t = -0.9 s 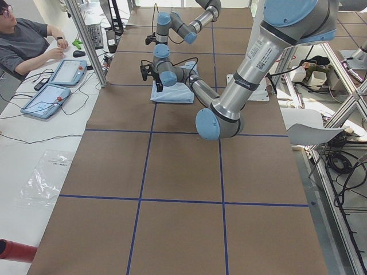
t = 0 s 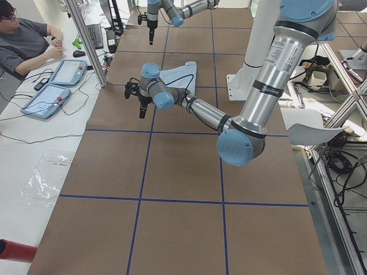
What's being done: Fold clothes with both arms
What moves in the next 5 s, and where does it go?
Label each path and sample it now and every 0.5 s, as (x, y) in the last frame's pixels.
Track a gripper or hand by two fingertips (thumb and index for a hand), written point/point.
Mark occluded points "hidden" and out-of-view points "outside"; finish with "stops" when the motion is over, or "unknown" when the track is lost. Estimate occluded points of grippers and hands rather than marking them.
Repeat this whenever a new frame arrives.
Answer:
hand on the right: (53, 45)/(57, 48) (52, 45)/(56, 47) (55, 45)/(60, 48) (60, 46)/(64, 49) stops
robot's left gripper: (141, 119)/(144, 106) (138, 151)/(145, 137) (144, 169)/(149, 153) (150, 184)/(154, 167) (152, 199)/(159, 180) (153, 201)/(160, 182) (153, 200)/(160, 181) (153, 200)/(159, 180) (154, 199)/(159, 179) (156, 196)/(159, 176) (157, 195)/(159, 176)
robot's right gripper: (152, 45)/(153, 38) (161, 29)/(160, 23) (169, 23)/(167, 17) (170, 17)/(170, 12) (172, 13)/(174, 10) (175, 12)/(176, 8) (177, 6)/(178, 3) stops

